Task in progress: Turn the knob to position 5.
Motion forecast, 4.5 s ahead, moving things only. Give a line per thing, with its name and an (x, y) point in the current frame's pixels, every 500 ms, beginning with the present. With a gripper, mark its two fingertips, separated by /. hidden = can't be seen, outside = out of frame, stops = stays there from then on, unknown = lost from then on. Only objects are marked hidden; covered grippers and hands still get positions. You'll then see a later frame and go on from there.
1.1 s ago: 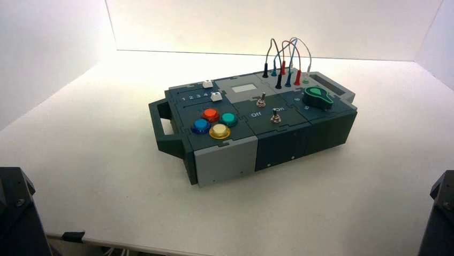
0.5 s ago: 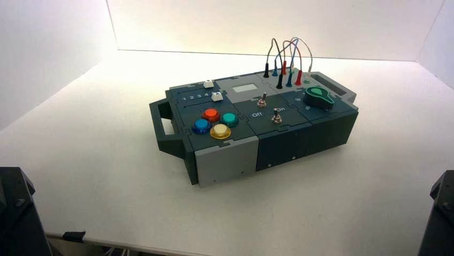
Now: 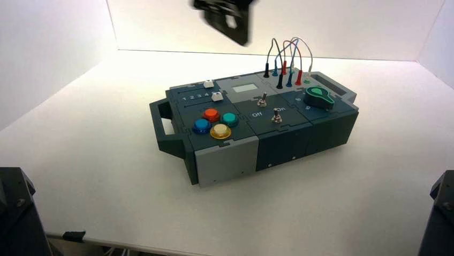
black robot gripper: (245, 46)/(243, 44) (308, 69)/(306, 66) (349, 87)/(346, 85) (350, 98)/(347, 96) (343, 105)/(340, 102) (333, 106)/(331, 104) (329, 110)/(326, 108) (336, 108)/(333, 106) (327, 103)/(324, 101) (303, 98)/(300, 96)

